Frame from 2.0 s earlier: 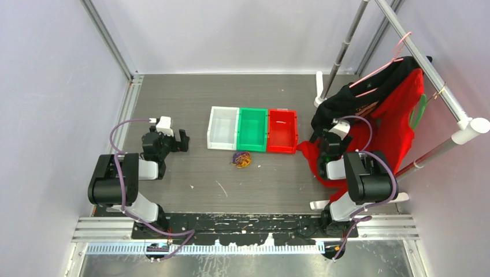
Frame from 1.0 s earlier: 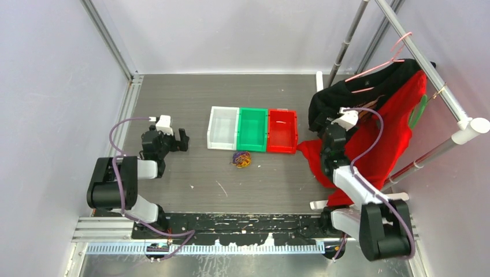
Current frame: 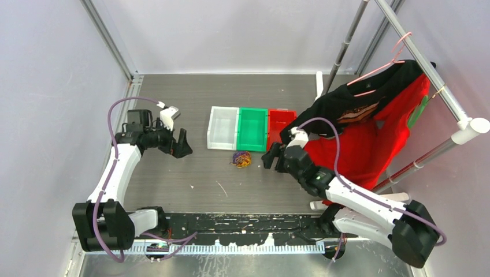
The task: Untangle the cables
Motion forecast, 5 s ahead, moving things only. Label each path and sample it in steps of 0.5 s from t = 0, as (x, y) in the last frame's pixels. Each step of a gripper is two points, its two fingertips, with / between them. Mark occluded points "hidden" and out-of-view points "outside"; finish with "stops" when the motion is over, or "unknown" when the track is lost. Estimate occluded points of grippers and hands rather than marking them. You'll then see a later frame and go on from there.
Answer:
tangled cable bundle: (242, 159) (242, 159) (240, 160) hidden (240, 160) (232, 166) (221, 173) (214, 174) (211, 172) stops
purple cable: (240, 158) (240, 158) (238, 158) hidden (237, 158) (229, 163) (219, 170) (211, 171) (208, 170) stops
robot's left gripper: (176, 142)/(192, 150) (177, 147)/(192, 156) (179, 149)/(193, 159) (186, 152)/(197, 162) (199, 155)/(207, 166) (199, 153)/(207, 165) (201, 157)/(208, 167) (208, 162)/(212, 168) (210, 164)/(211, 165) stops
robot's right gripper: (263, 157)/(281, 159) (240, 161)/(252, 161) (241, 161)/(245, 161) (232, 165)/(232, 165) (237, 161)/(250, 161) (237, 159)/(238, 159) (224, 168)/(224, 168) (215, 168)/(215, 168) (213, 168)/(213, 168) (214, 163)/(227, 161) (209, 162)/(223, 158)

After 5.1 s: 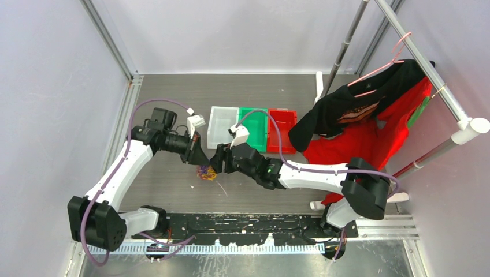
tangled cable bundle: (207, 172) (210, 174) (211, 173) (212, 173) (214, 174) (214, 172) (213, 167) (213, 159) (221, 152) (231, 154) (232, 153)
purple cable: (204, 169) (209, 169) (214, 167) (213, 167) (212, 166) (212, 165) (212, 161) (214, 154) (219, 147) (221, 149) (225, 147)
robot's left gripper: (210, 163)/(210, 163) (211, 162)/(211, 162) (210, 161)/(211, 163) (206, 160)/(212, 170) (207, 166)/(209, 170) (208, 170)/(208, 170) (209, 160)/(209, 160) (209, 154)/(209, 154) (199, 149)/(199, 150) (177, 150)/(177, 150) (169, 157)/(170, 158)
robot's right gripper: (210, 160)/(223, 157) (214, 152)/(217, 151) (229, 149)/(229, 149) (220, 149)/(220, 149) (203, 146)/(204, 146) (203, 148)/(210, 146) (217, 163)/(230, 158) (219, 157)/(219, 157) (246, 151)/(246, 151) (266, 147)/(267, 147) (278, 139)/(278, 139)

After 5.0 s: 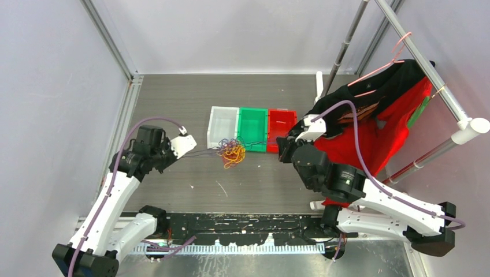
tangled cable bundle: (232, 153) (214, 165) (195, 176) (183, 186) (200, 190) (217, 193) (228, 194) (209, 189) (220, 192) (218, 181) (216, 183)
purple cable: (225, 147) (209, 162) (193, 177) (182, 189) (197, 188) (211, 188) (220, 188) (204, 188) (215, 185) (213, 180) (211, 182)
robot's left gripper: (169, 158)/(169, 159) (166, 163)/(171, 172) (189, 151)/(198, 172) (201, 158)/(204, 170) (204, 163)/(206, 169) (205, 161)/(208, 169) (207, 166)/(207, 166) (206, 169)/(208, 179) (208, 166)/(209, 178) (203, 156)/(207, 166) (203, 153)/(208, 166)
robot's right gripper: (279, 137)/(280, 137) (289, 131)/(289, 131) (234, 149)/(234, 149) (210, 157)/(210, 157) (207, 157)/(207, 156) (202, 157)/(203, 157) (203, 158)/(203, 158) (204, 157)/(204, 156) (206, 152)/(206, 152) (207, 148)/(207, 148) (205, 148)/(205, 148)

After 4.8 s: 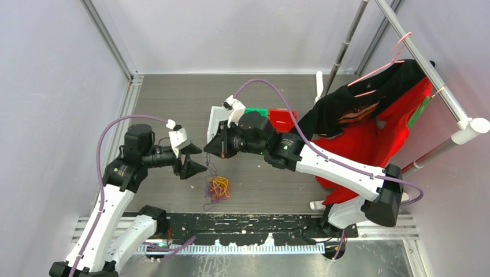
tangled cable bundle: (218, 188) (213, 171) (212, 171) (206, 161) (205, 167) (207, 153) (222, 156) (239, 162) (228, 169) (222, 171) (220, 171)
purple cable: (212, 184) (209, 178) (206, 165) (201, 149) (204, 153) (204, 145) (206, 144) (201, 138) (198, 148) (197, 157) (197, 164)
robot's left gripper: (202, 151)/(207, 167) (205, 152)/(205, 153) (201, 147)/(201, 147) (197, 139)/(197, 139) (199, 141)/(199, 141) (200, 140)/(200, 141) (198, 139)/(198, 140) (180, 117)/(181, 117) (178, 117)/(178, 117) (182, 143)/(182, 143) (172, 155)/(183, 166)
robot's right gripper: (206, 148)/(206, 148) (205, 145)/(205, 145) (217, 142)/(231, 139) (205, 166)/(221, 154) (197, 155)/(215, 144) (195, 154)/(213, 145) (215, 163)/(228, 157) (233, 169)/(241, 166) (237, 180)/(253, 173) (223, 174)/(238, 167) (224, 174)/(227, 172)

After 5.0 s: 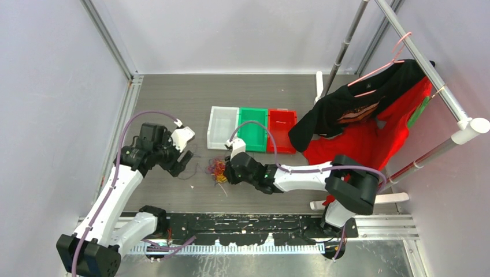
tangled cable bundle: (220, 171) (221, 173) (223, 175) (225, 178) (226, 177) (227, 177) (227, 173) (235, 169) (244, 169) (243, 172) (238, 175)
purple cable: (198, 165) (210, 165) (213, 169) (214, 174) (206, 173) (212, 173) (208, 170) (200, 162) (183, 143) (167, 113) (194, 110)
robot's left gripper: (171, 154)/(184, 168) (192, 155)/(201, 172) (204, 170)/(206, 184) (207, 171)/(206, 186) (208, 171)/(208, 174) (210, 169)/(207, 187) (206, 175)/(206, 176) (191, 160)/(191, 161) (173, 127)/(174, 128) (157, 81)/(158, 82) (189, 88)/(189, 89)
robot's right gripper: (224, 173)/(226, 172) (225, 170)/(225, 170) (231, 176)/(232, 176) (232, 175)/(232, 175) (233, 171)/(233, 171) (233, 172)/(233, 172) (235, 169)/(235, 169) (248, 168)/(248, 168) (261, 169)/(262, 169) (259, 173)/(259, 173) (237, 175)/(247, 171)

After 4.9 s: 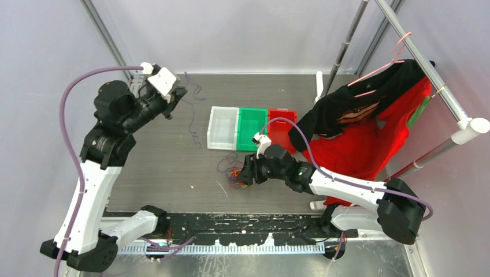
purple cable: (193, 109) (203, 110) (213, 103) (219, 106) (222, 117) (220, 123) (216, 127) (212, 134) (210, 138) stops
white bin: (223, 128) (223, 128) (223, 128) (223, 128) (223, 128) (220, 128) (215, 128) (208, 133) (207, 137) stops
green bin: (253, 129) (253, 129) (253, 129) (253, 129) (253, 129) (249, 129) (245, 128) (237, 130) stops
red bin: (282, 132) (282, 132) (282, 132) (282, 132) (282, 132) (278, 130) (274, 128) (267, 128) stops
robot's left gripper: (186, 88)/(186, 89) (199, 94)/(200, 95) (210, 83)/(211, 84) (216, 85)/(216, 86) (220, 93)/(221, 94) (220, 112)/(221, 112) (223, 115)/(224, 116) (218, 116)/(218, 116) (210, 115)/(221, 128) (208, 113)/(214, 120) (212, 137)/(213, 139)
robot's right gripper: (237, 177)/(246, 174) (232, 153)/(247, 145) (245, 126)/(264, 125) (248, 129)/(266, 130) (258, 125)/(274, 127) (260, 130)/(274, 131) (258, 131)/(264, 131) (247, 132)/(253, 132) (248, 132)/(254, 131) (245, 124)/(252, 124) (247, 129)/(252, 129)

